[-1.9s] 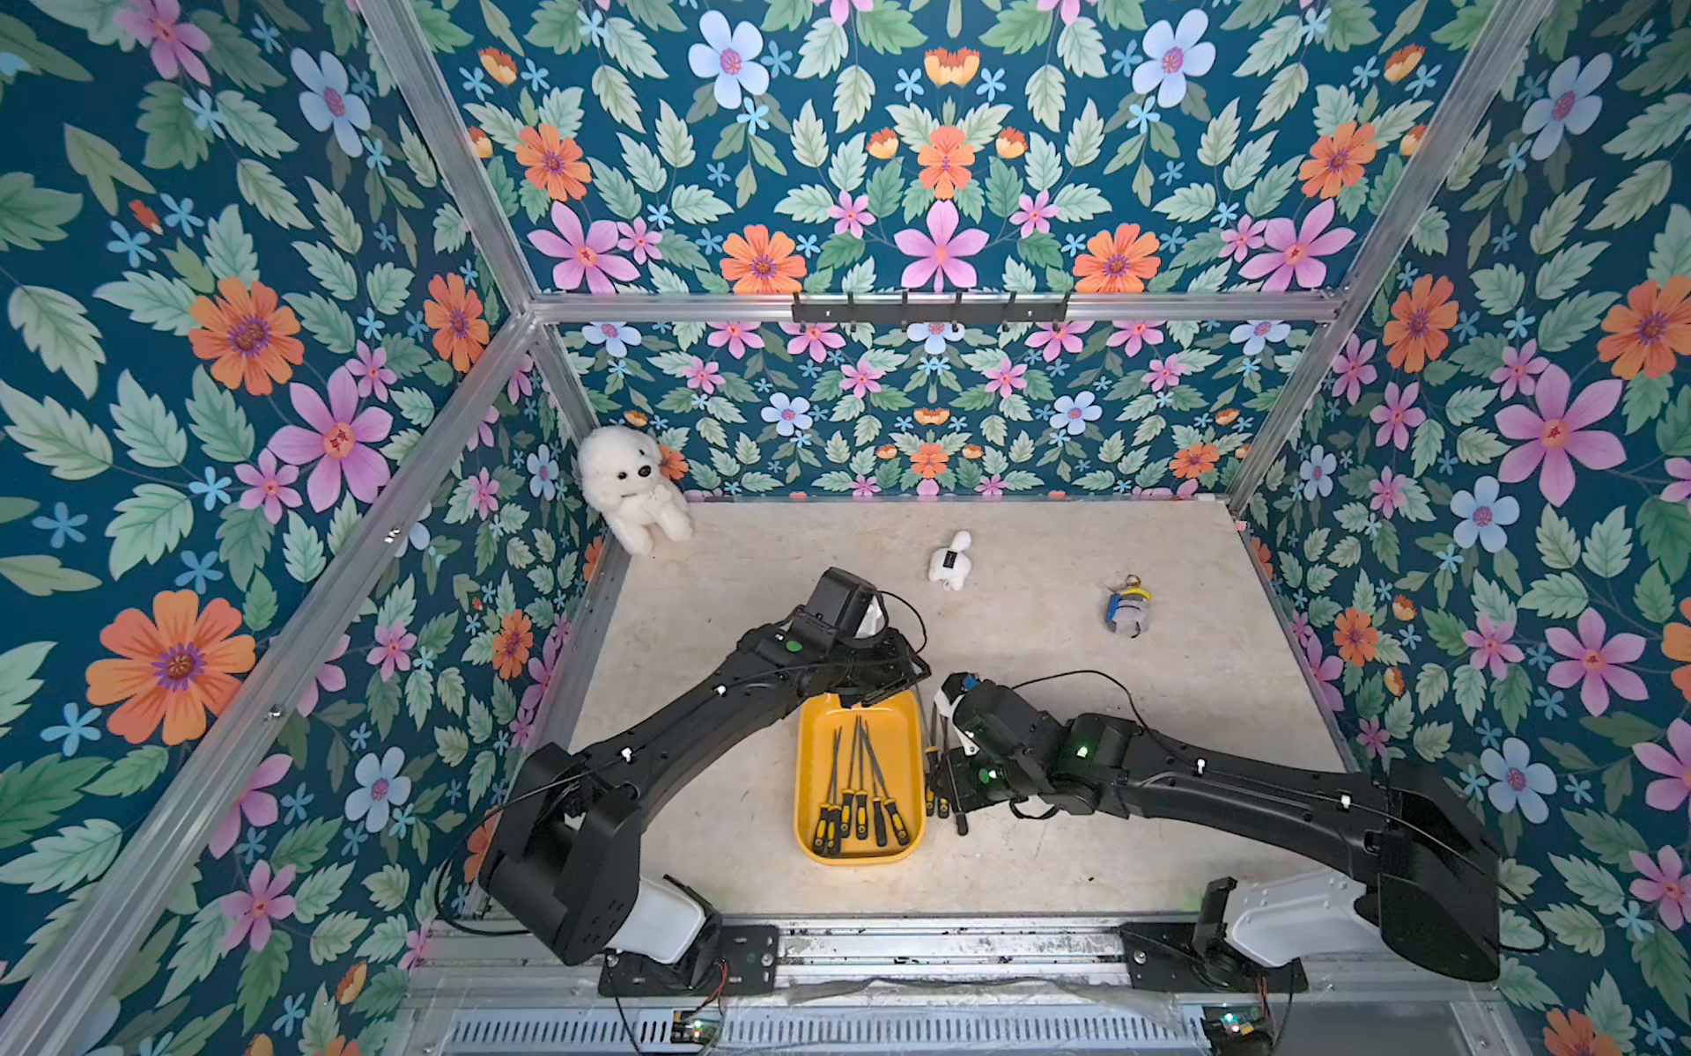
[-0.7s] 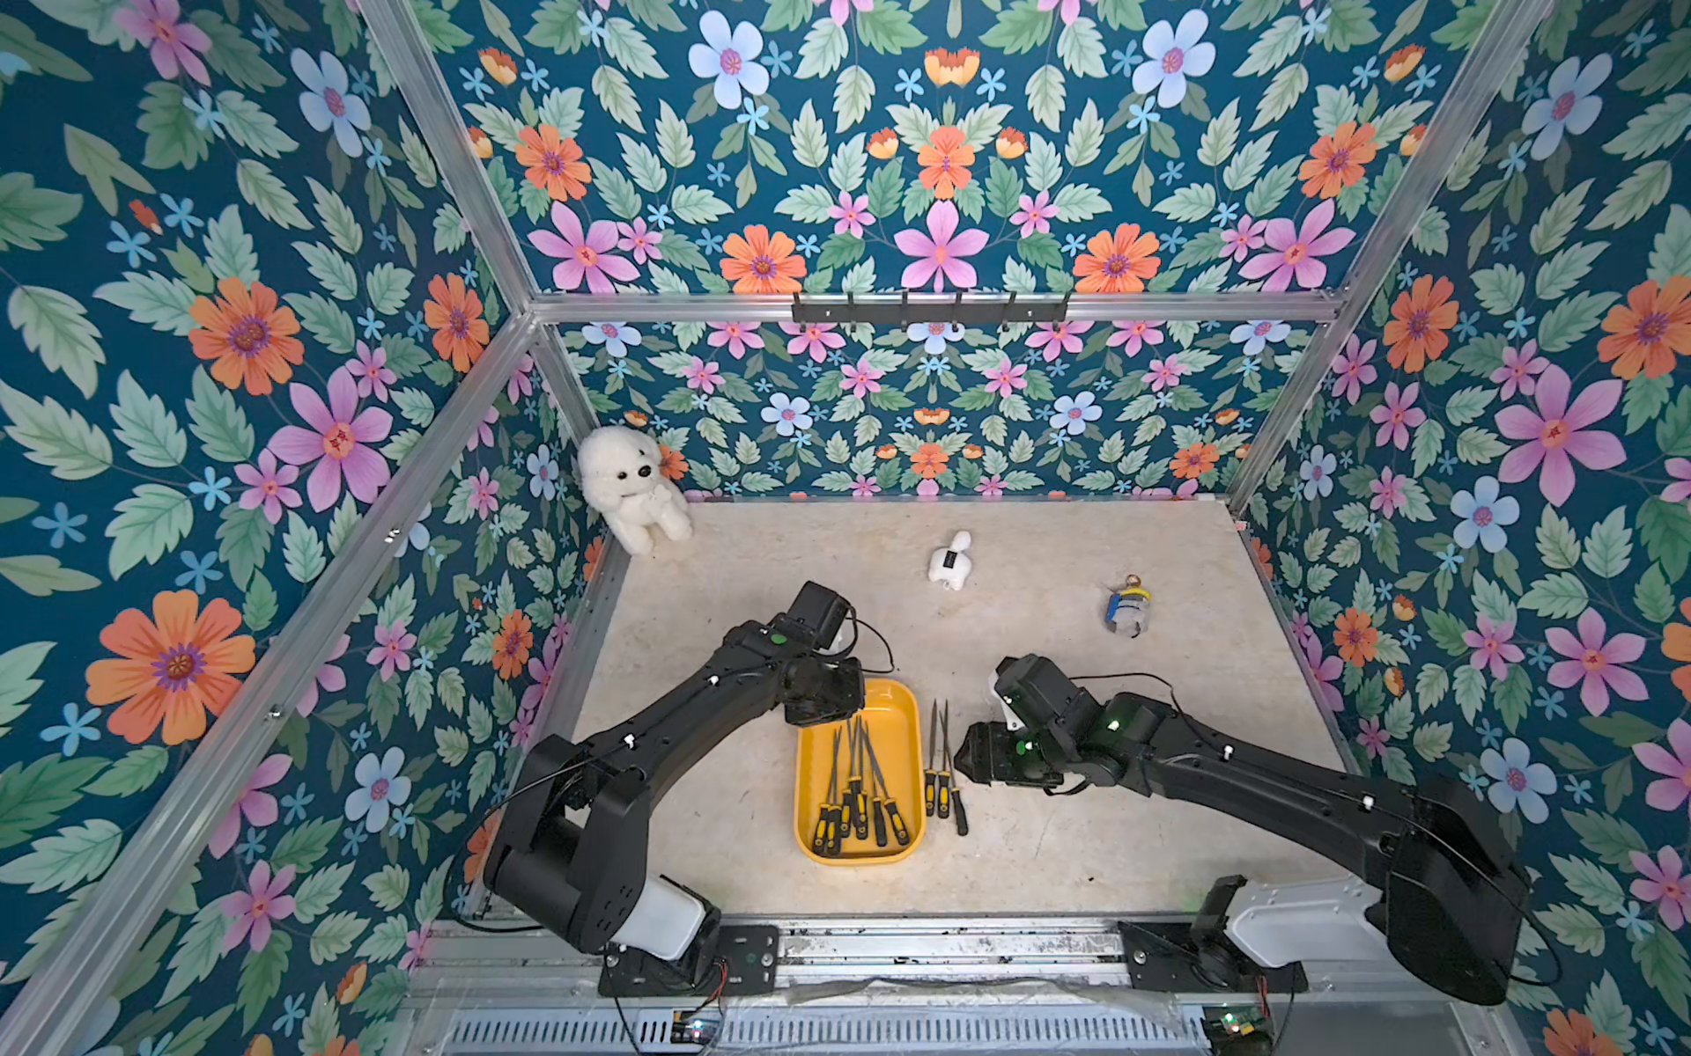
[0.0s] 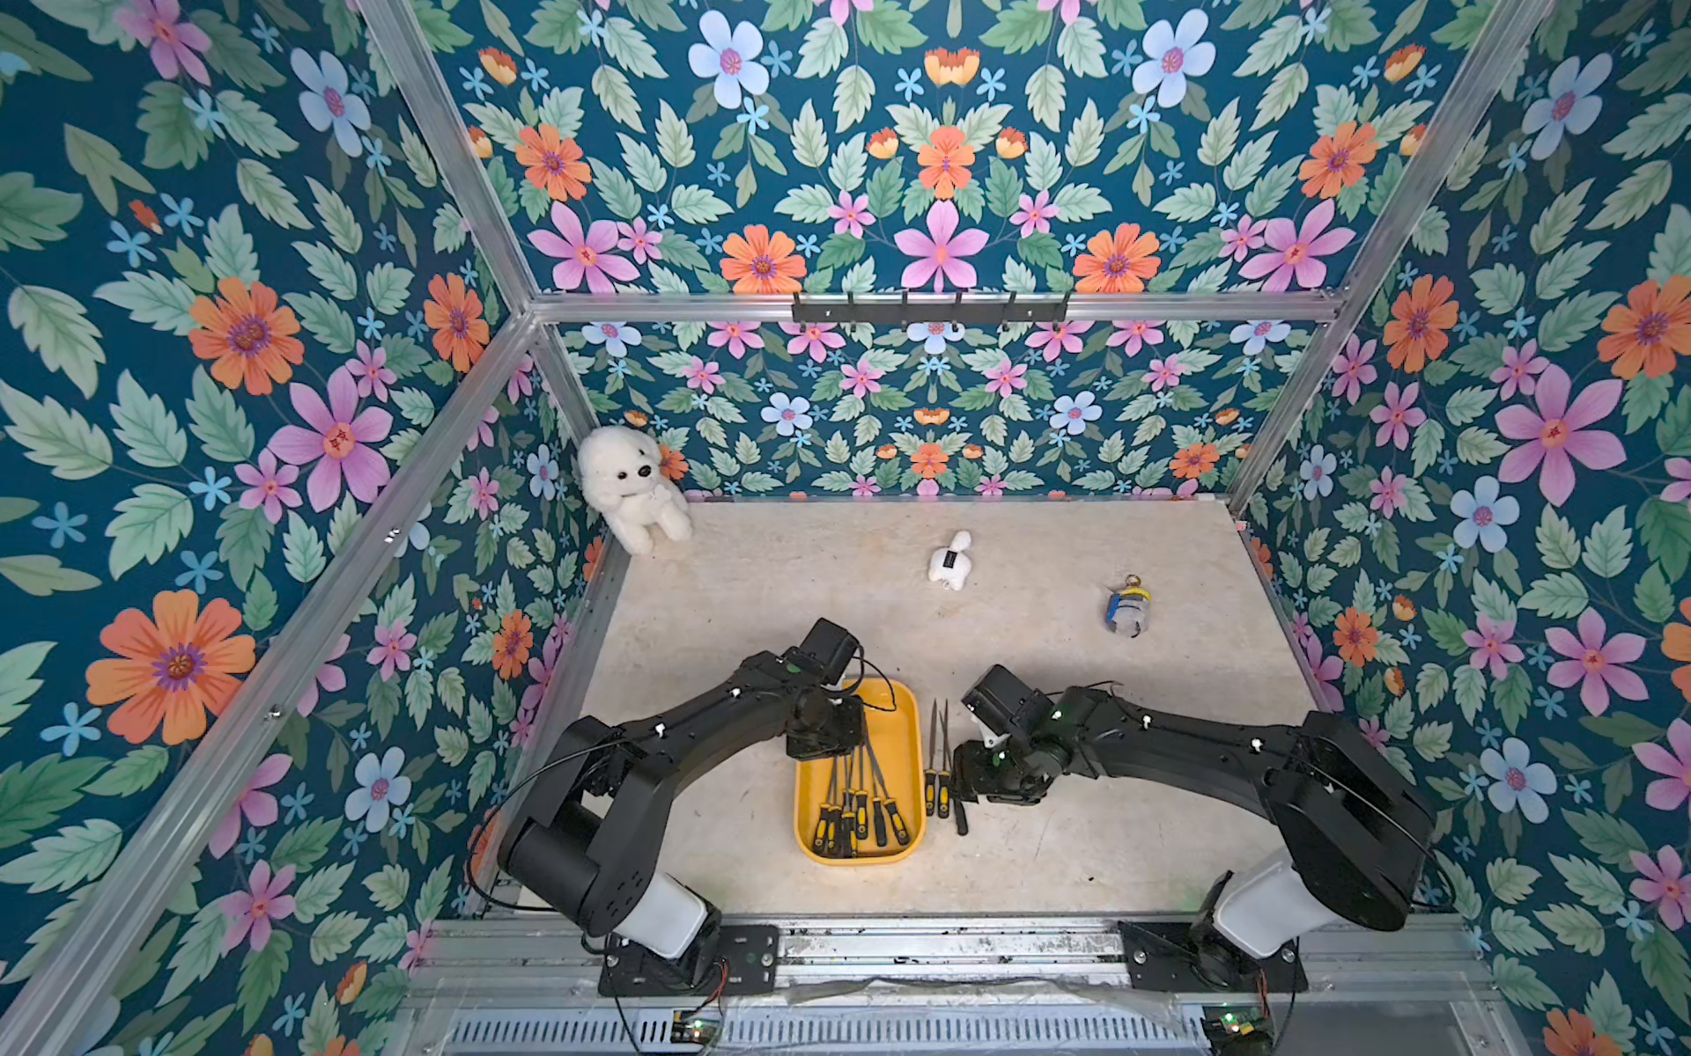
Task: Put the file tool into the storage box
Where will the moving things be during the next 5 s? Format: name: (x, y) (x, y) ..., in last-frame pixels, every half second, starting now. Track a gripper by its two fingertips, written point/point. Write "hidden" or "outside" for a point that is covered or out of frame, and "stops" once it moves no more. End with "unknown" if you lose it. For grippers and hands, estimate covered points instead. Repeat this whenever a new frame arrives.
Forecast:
file with black and yellow handle: (954, 774) (954, 774) (956, 776) (963, 749) (951, 743) (933, 744) (918, 747) (893, 749) (872, 775) (867, 788) (867, 789)
left gripper: (848, 747)/(832, 752) (851, 742)/(835, 747) (864, 686)/(848, 694) (895, 670)/(884, 682) (918, 668)/(908, 681) (938, 671)/(927, 684) (928, 685)/(915, 698) (888, 683)/(873, 694) (861, 712)/(845, 721) (862, 747)/(846, 751) (864, 745)/(848, 750)
right gripper: (951, 776)/(970, 797) (946, 797)/(970, 808) (954, 808)/(967, 810) (962, 791)/(973, 800) (950, 784)/(961, 796) (930, 781)/(941, 795) (924, 781)/(934, 795) (920, 770)/(933, 791) (1009, 744)/(1024, 762) (1076, 731)/(1100, 750) (1087, 733)/(1110, 755)

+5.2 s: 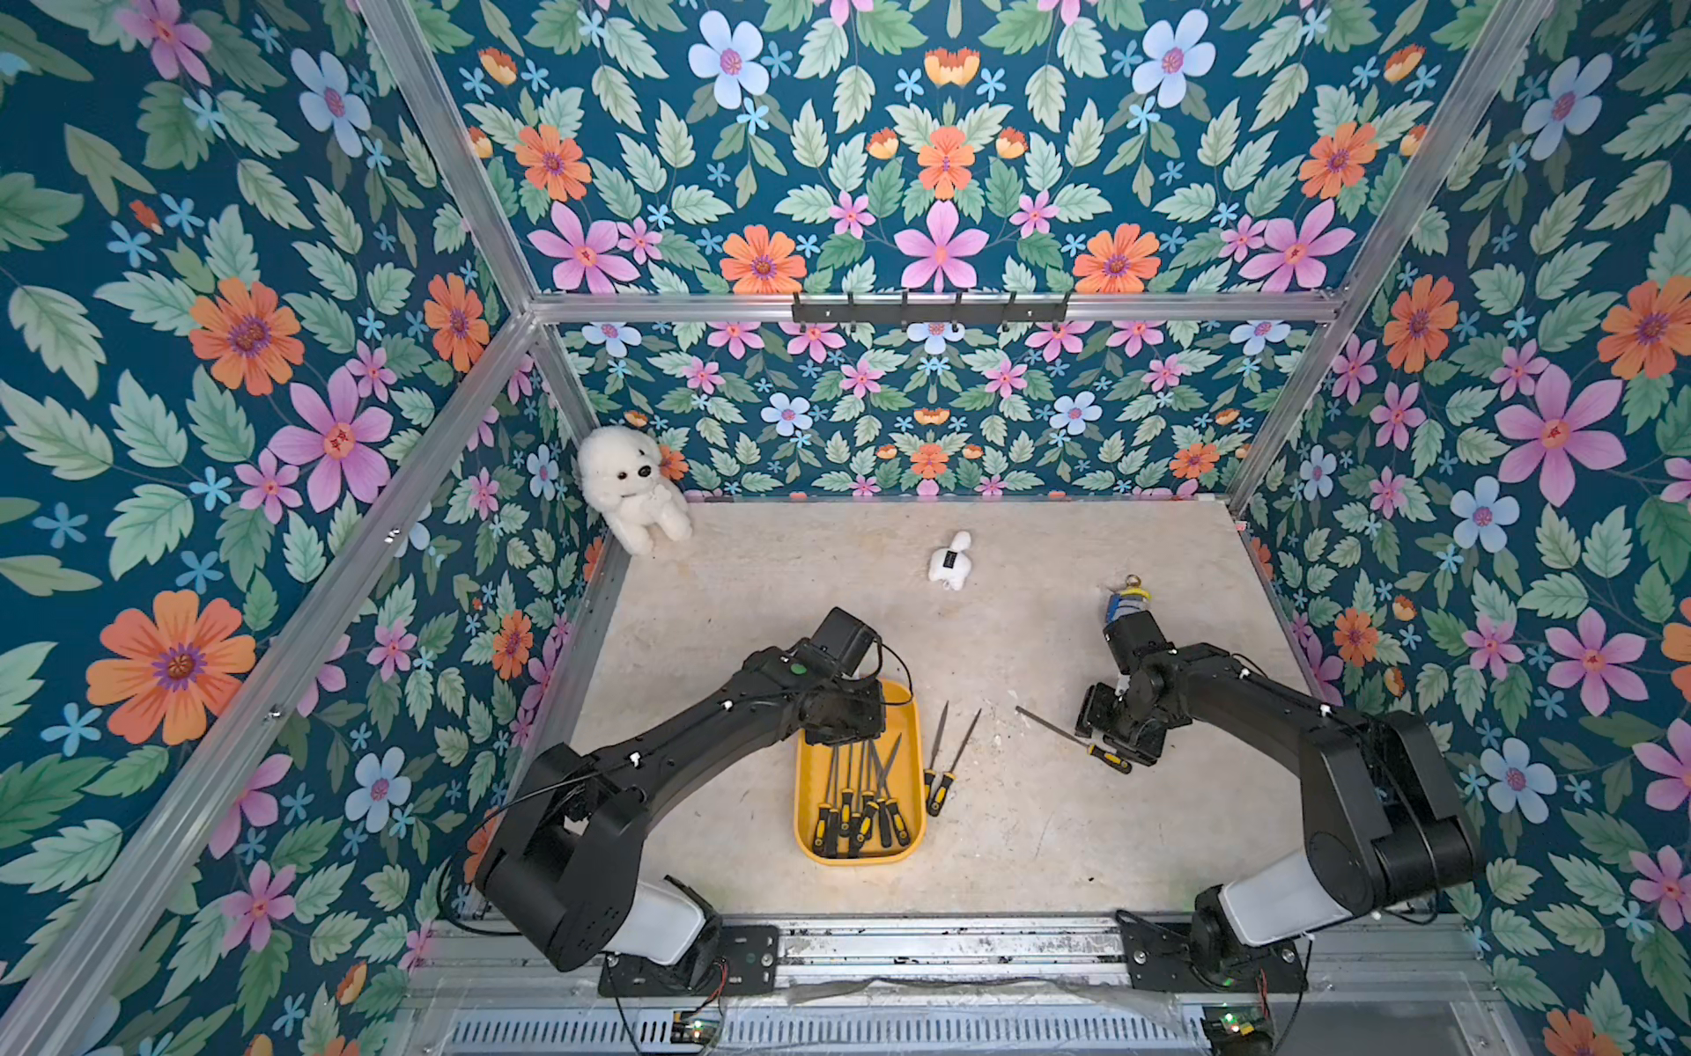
file with black and yellow handle: (1078, 742) (1089, 734) (1100, 731) (1063, 738) (993, 744) (946, 744) (917, 747) (885, 767) (870, 785) stops
left gripper: (864, 739)/(848, 744) (862, 738)/(847, 743) (859, 739)/(843, 744) (884, 714)/(870, 722) (930, 668)/(919, 681) (943, 684)/(930, 697) (922, 702)/(906, 713) (878, 705)/(862, 714) (862, 734)/(846, 740) (870, 757)/(854, 761) (873, 745)/(857, 749)
right gripper: (1086, 737)/(1107, 758) (1078, 750)/(1096, 764) (1079, 766)/(1095, 772) (1052, 776)/(1066, 784) (991, 781)/(1001, 792) (946, 781)/(956, 795) (927, 781)/(938, 795) (953, 746)/(967, 766) (974, 747)/(990, 768) (974, 759)/(991, 778) (961, 769)/(980, 786)

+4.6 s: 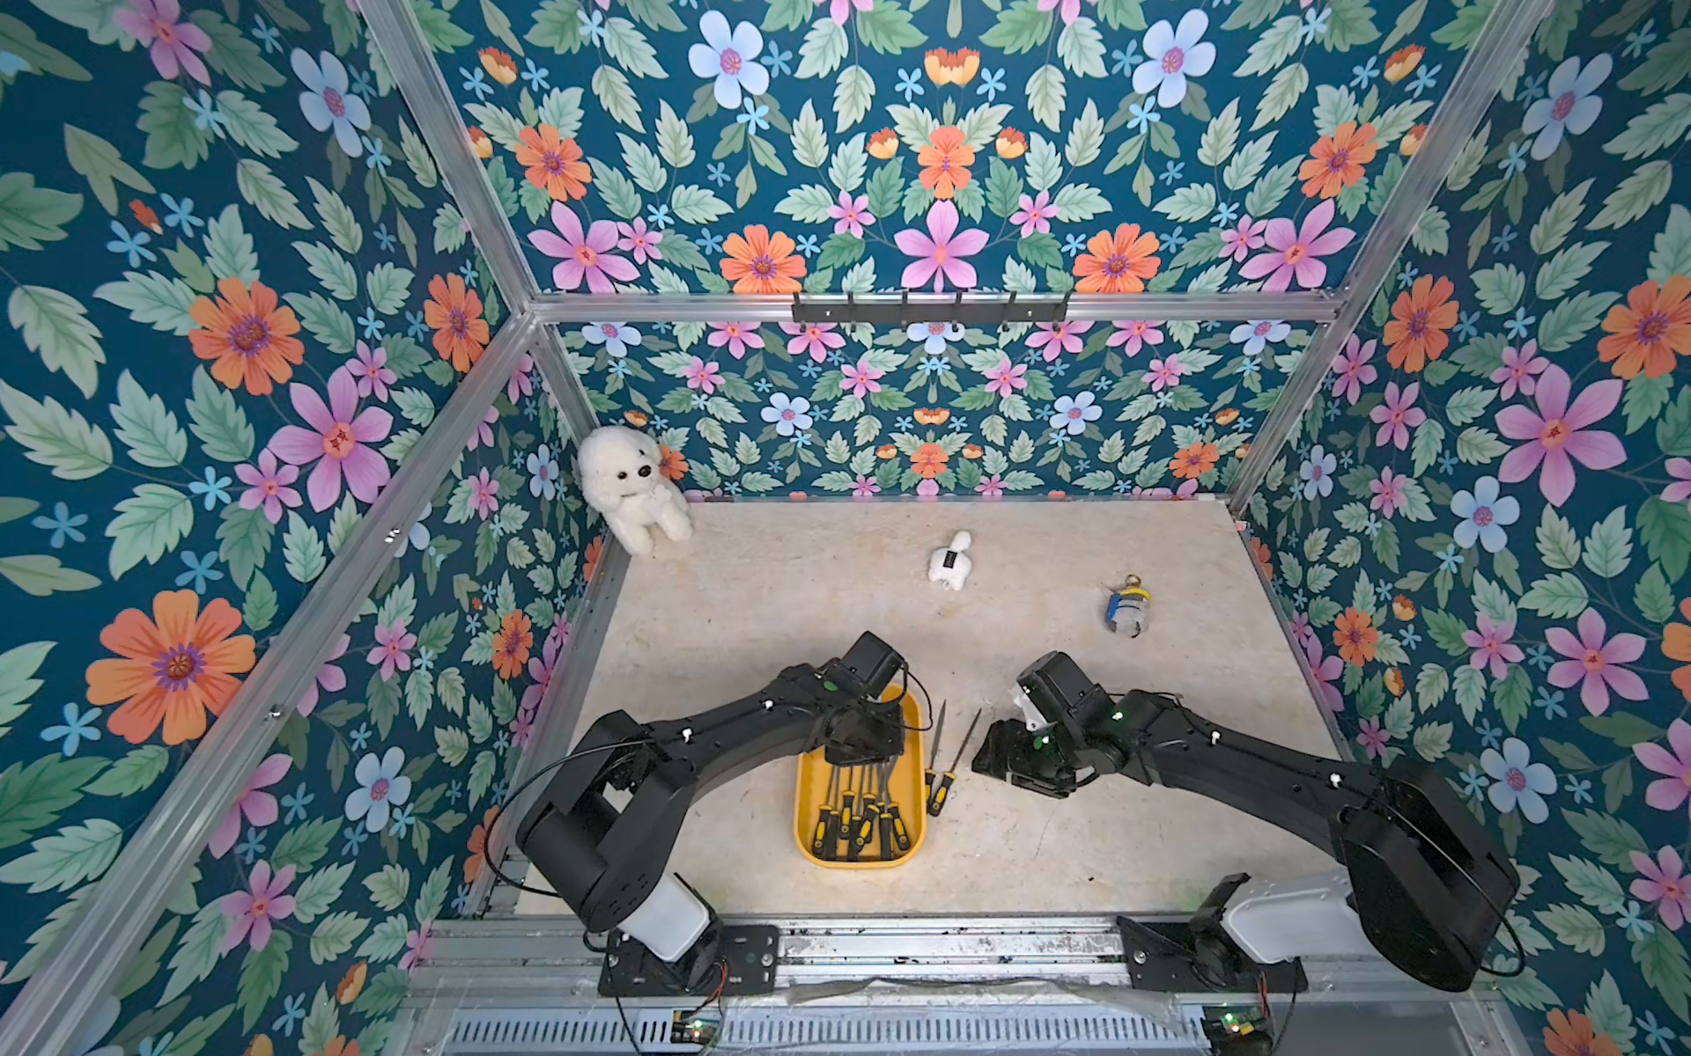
file with black and yellow handle: (954, 766) (954, 766) (954, 766) (958, 766) (970, 766) (980, 768) (983, 768) (938, 763) (914, 759) (888, 772) (874, 791)
left gripper: (872, 760)/(856, 763) (873, 741)/(857, 745) (869, 721)/(853, 726) (858, 724)/(843, 732) (848, 726)/(835, 737) (848, 734)/(835, 744) (861, 715)/(848, 729) (909, 692)/(896, 705) (902, 700)/(887, 714) (863, 694)/(847, 705) (822, 728)/(806, 736)
right gripper: (972, 760)/(991, 779) (958, 771)/(978, 788) (941, 781)/(962, 797) (945, 787)/(962, 797) (959, 795)/(972, 797) (972, 803)/(986, 805) (978, 803)/(991, 805) (935, 789)/(948, 795) (913, 781)/(926, 788) (892, 768)/(907, 787) (932, 755)/(946, 774)

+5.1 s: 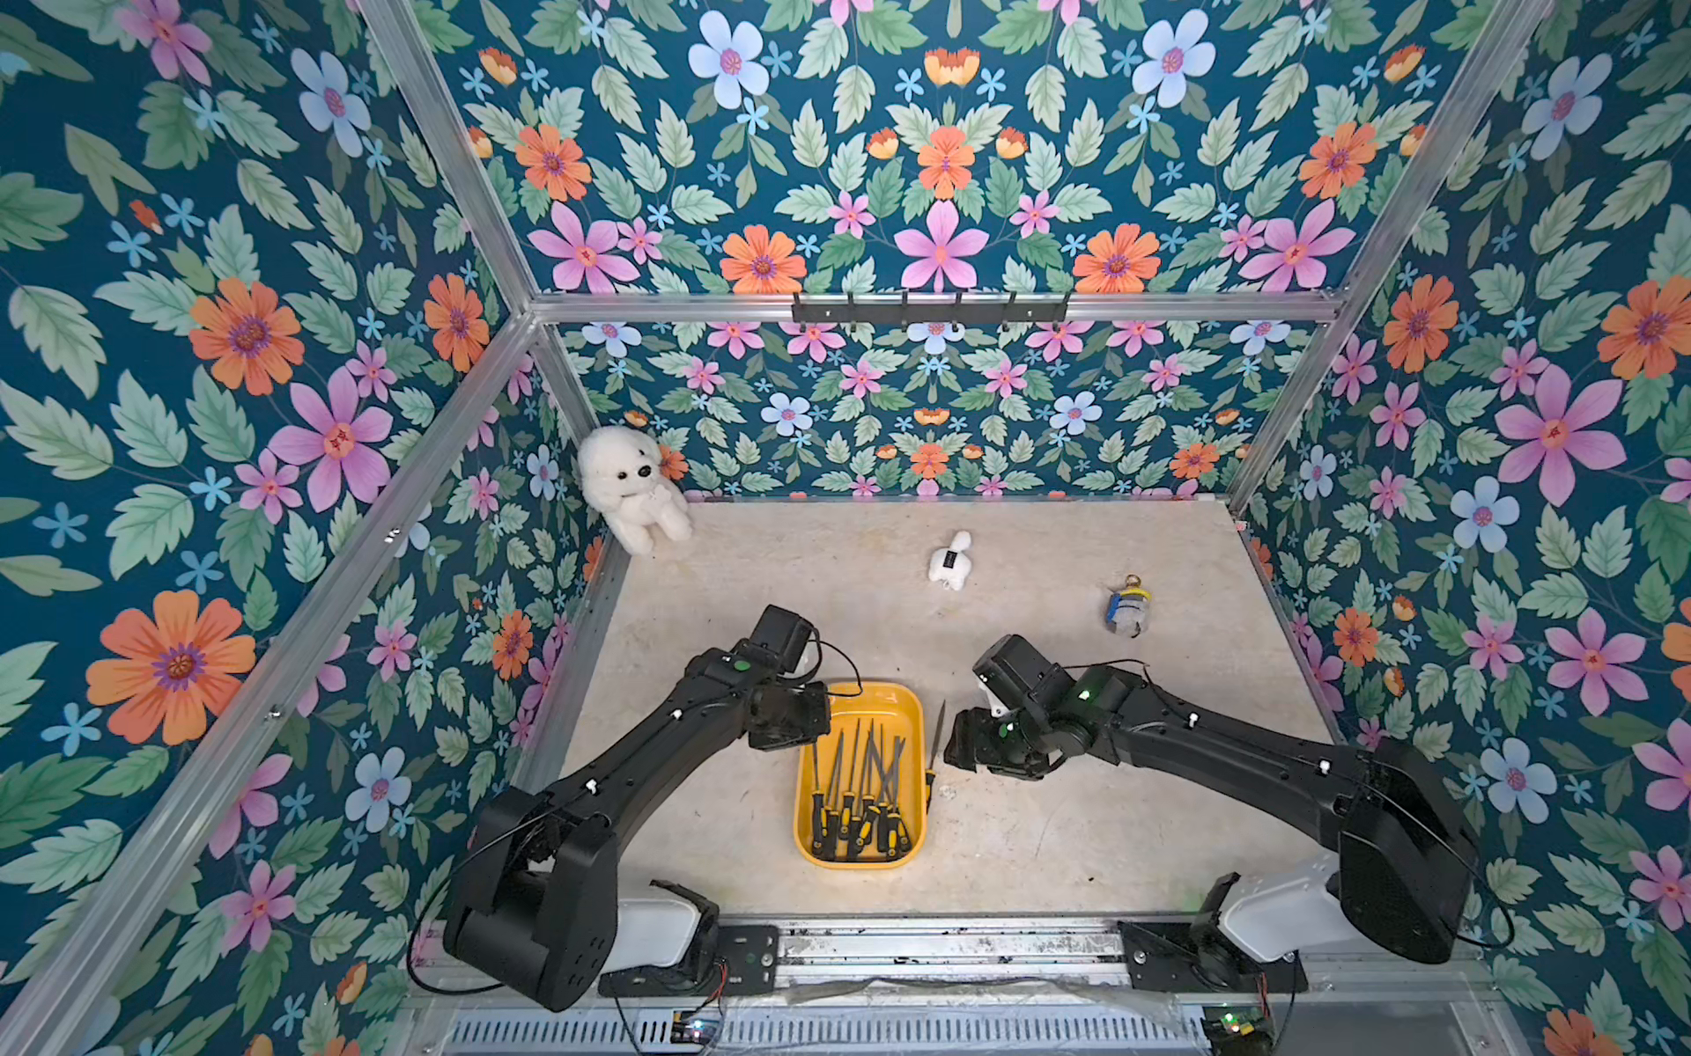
file with black and yellow handle: (935, 758) (935, 758) (934, 758) (939, 758) (955, 760) (957, 743) (933, 743) (913, 753) (879, 773) (862, 787) (859, 794)
left gripper: (814, 737)/(798, 744) (809, 759)/(794, 764) (805, 756)/(789, 761) (803, 746)/(787, 752) (803, 742)/(787, 750) (848, 693)/(836, 705) (893, 682)/(881, 695) (906, 703)/(891, 716) (874, 722)/(858, 730) (854, 744)/(838, 750) (858, 758)/(842, 763)
right gripper: (943, 752)/(956, 771) (930, 772)/(948, 786) (922, 783)/(939, 791) (927, 791)/(941, 794) (947, 796)/(960, 799) (958, 791)/(969, 798) (936, 789)/(947, 799) (918, 789)/(928, 802) (944, 768)/(958, 787) (963, 768)/(979, 787) (962, 777)/(980, 794)

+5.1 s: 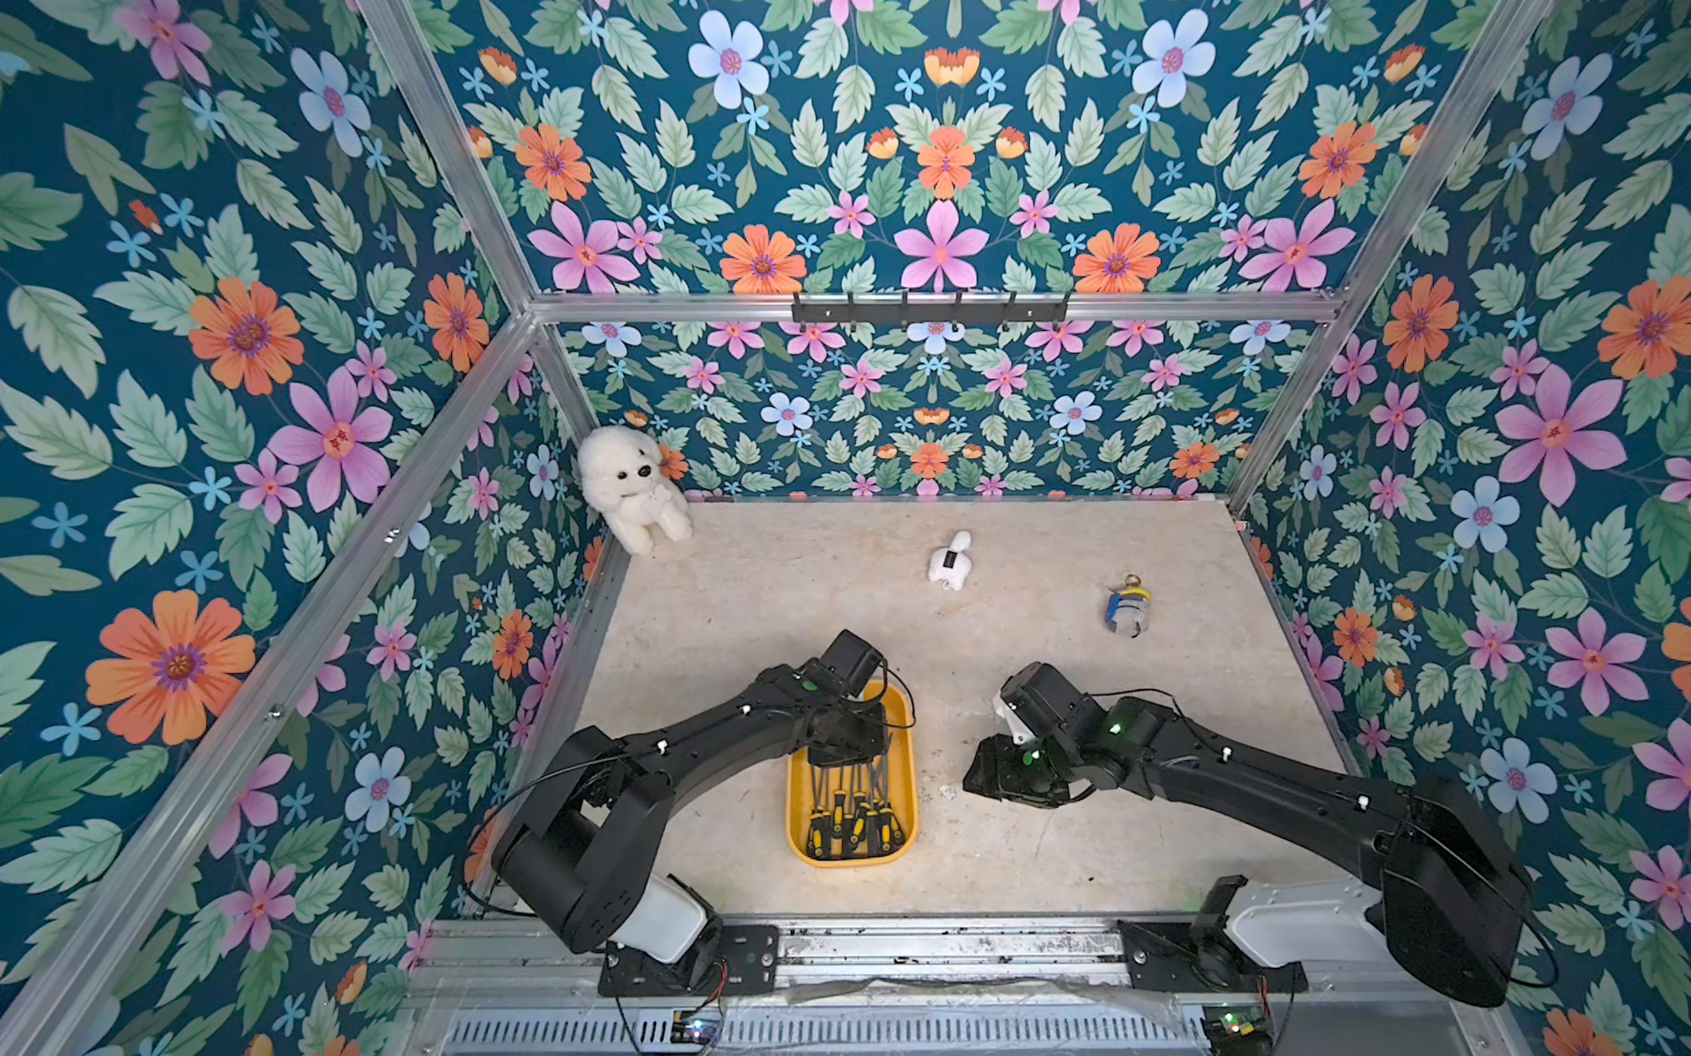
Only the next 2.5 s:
left gripper: (859, 760)/(843, 766) (861, 760)/(845, 766) (859, 684)/(843, 694) (708, 615)/(687, 620) (676, 665)/(666, 665) (709, 643)/(656, 654)
right gripper: (962, 779)/(980, 795) (962, 779)/(980, 795) (970, 750)/(983, 771) (1157, 644)/(1139, 694) (1194, 657)/(1165, 694) (1189, 640)/(1160, 685)

